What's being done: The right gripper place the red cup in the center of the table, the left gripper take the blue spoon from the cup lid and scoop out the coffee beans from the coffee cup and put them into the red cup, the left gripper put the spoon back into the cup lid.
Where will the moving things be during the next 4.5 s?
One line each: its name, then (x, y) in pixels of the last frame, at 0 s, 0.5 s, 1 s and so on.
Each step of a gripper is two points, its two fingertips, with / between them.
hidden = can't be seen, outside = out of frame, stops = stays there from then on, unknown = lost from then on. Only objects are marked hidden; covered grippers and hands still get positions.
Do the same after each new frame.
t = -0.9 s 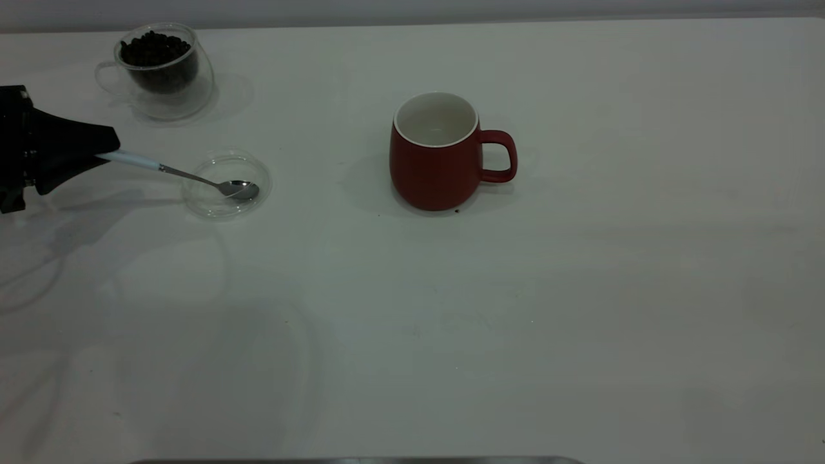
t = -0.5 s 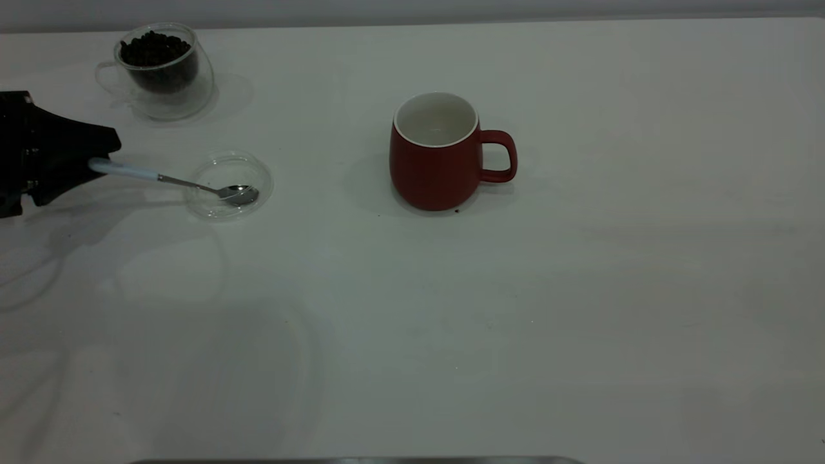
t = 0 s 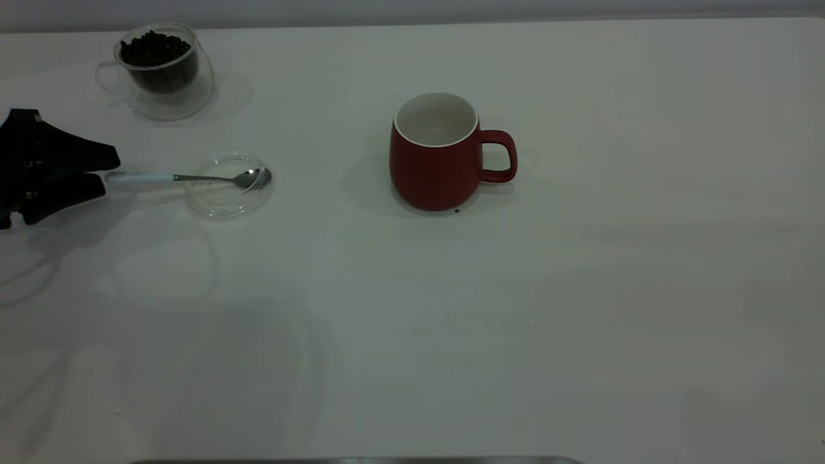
robot's left gripper: (101, 187)/(114, 159) (1, 62)/(24, 38) outside outside outside outside outside outside outside outside

